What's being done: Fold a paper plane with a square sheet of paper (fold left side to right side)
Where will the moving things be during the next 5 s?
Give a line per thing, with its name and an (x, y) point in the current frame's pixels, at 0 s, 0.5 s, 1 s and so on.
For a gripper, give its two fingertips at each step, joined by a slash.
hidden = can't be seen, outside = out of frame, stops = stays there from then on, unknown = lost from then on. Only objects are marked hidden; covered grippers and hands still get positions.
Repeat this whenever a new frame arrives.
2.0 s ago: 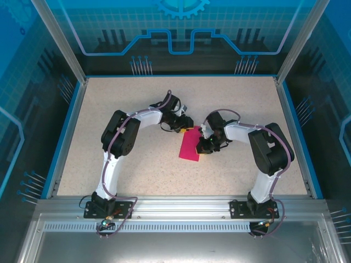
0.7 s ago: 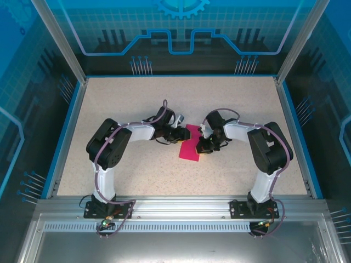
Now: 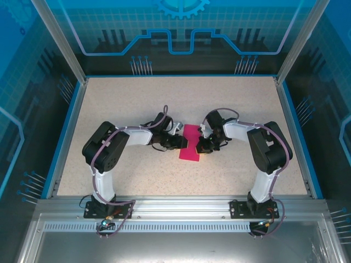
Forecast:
robot's left gripper: (183, 148)/(188, 147) (181, 155)/(186, 155) (180, 160)/(184, 160) (175, 149)/(181, 150) (177, 145)/(183, 146) (183, 153)/(189, 153) (182, 155)/(187, 155) (182, 155)/(187, 155) (178, 153)/(185, 153) (188, 152)/(198, 160) (191, 151)/(201, 162)
robot's right gripper: (198, 154)/(198, 154) (198, 154)/(198, 154) (198, 154)/(198, 154) (202, 146)/(208, 147) (202, 140)/(209, 142) (202, 142)/(210, 144) (200, 146)/(207, 149) (196, 140)/(203, 142) (196, 140)/(199, 142) (195, 137)/(197, 138) (195, 137)/(196, 138)

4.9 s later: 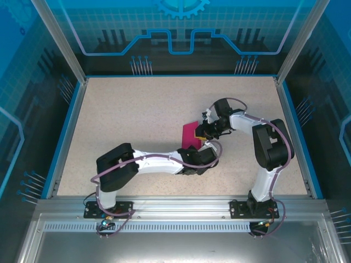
robot's left gripper: (193, 152)/(203, 163) (193, 154)/(195, 157) (192, 155)/(192, 155) (187, 150)/(187, 150) (186, 151)/(186, 151) (185, 149)/(185, 149) stops
robot's right gripper: (195, 137)/(196, 138) (195, 137)/(197, 138) (197, 126)/(204, 129) (206, 146)/(208, 146) (199, 159)/(199, 159) (200, 159)/(200, 159) (200, 159)/(200, 159) (199, 159)/(199, 159) (199, 159)/(199, 159) (195, 150)/(195, 150) (188, 143)/(188, 143)

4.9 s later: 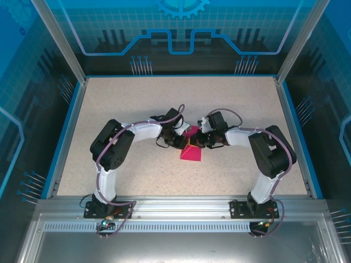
robot's left gripper: (184, 148)/(184, 148) (185, 148)/(185, 148) (185, 148)/(186, 148) (181, 147)/(184, 148) (188, 155)/(191, 156) (186, 158)/(189, 158) (184, 160)/(186, 160) (185, 153)/(187, 153) (184, 157)/(187, 157) stops
robot's right gripper: (189, 143)/(189, 143) (190, 145)/(190, 145) (192, 147)/(192, 147) (192, 147)/(192, 147) (192, 147)/(192, 147) (192, 147)/(192, 147) (192, 147)/(192, 147) (192, 147)/(192, 147) (193, 147)/(193, 147) (191, 151)/(191, 151) (192, 153)/(193, 153)

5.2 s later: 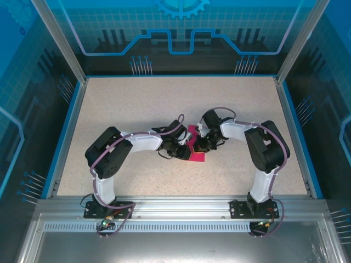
robot's left gripper: (185, 157)/(188, 158) (186, 157)/(189, 158) (187, 157)/(189, 157) (187, 157)/(189, 157) (190, 155)/(193, 155) (193, 155)/(194, 156) (188, 158)/(189, 158) (175, 159)/(179, 159) (179, 147)/(184, 147) (179, 146)/(185, 146) (176, 144)/(183, 144)
robot's right gripper: (195, 152)/(195, 152) (203, 146)/(203, 146) (207, 142)/(207, 142) (197, 145)/(197, 145) (198, 148)/(198, 148) (198, 148)/(198, 148) (198, 148)/(198, 148) (198, 145)/(201, 146) (202, 141)/(210, 144) (198, 142)/(205, 146) (194, 142)/(199, 145)

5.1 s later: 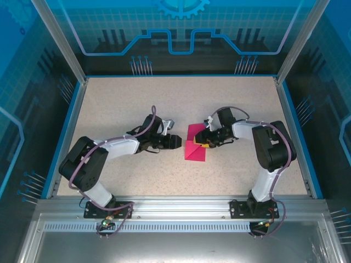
pink paper sheet: (196, 142) (193, 122) (184, 114) (181, 114) (177, 124) (174, 137) (176, 147) (179, 150) (180, 151) (182, 151) (183, 152)
robot's left gripper: (175, 144)/(182, 144) (166, 135)/(176, 134) (171, 124)/(177, 123) (177, 121)/(178, 121) (180, 128)/(181, 128) (166, 142)/(166, 142) (174, 150)/(175, 150) (181, 154)/(187, 157) (182, 147)/(193, 149) (166, 150)/(176, 147) (174, 151)/(179, 149)
robot's right gripper: (194, 142)/(198, 145) (195, 131)/(195, 131) (189, 119)/(189, 119) (184, 120)/(184, 119) (204, 120)/(212, 119) (228, 132)/(248, 134) (229, 135)/(248, 137) (226, 135)/(245, 137) (211, 138)/(225, 140) (186, 138)/(196, 138) (190, 139)/(201, 139)

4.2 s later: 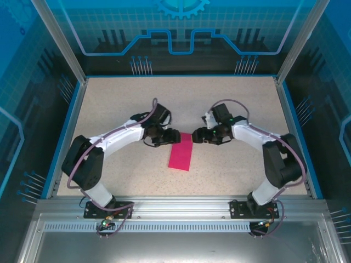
robot's left gripper: (167, 144)/(179, 142) (171, 151)/(180, 148) (176, 152)/(177, 151) (178, 152)/(178, 151) (178, 152)/(178, 152) (174, 154)/(178, 152) (174, 140)/(176, 139) (187, 142)/(187, 142) stops
robot's right gripper: (193, 140)/(204, 141) (187, 137)/(198, 138) (193, 147)/(204, 143) (183, 175)/(191, 159) (176, 169)/(181, 158) (179, 161)/(179, 161) (180, 163)/(180, 163) (180, 163)/(180, 163) (187, 159)/(187, 159) (191, 158)/(191, 158) (192, 158)/(192, 158)

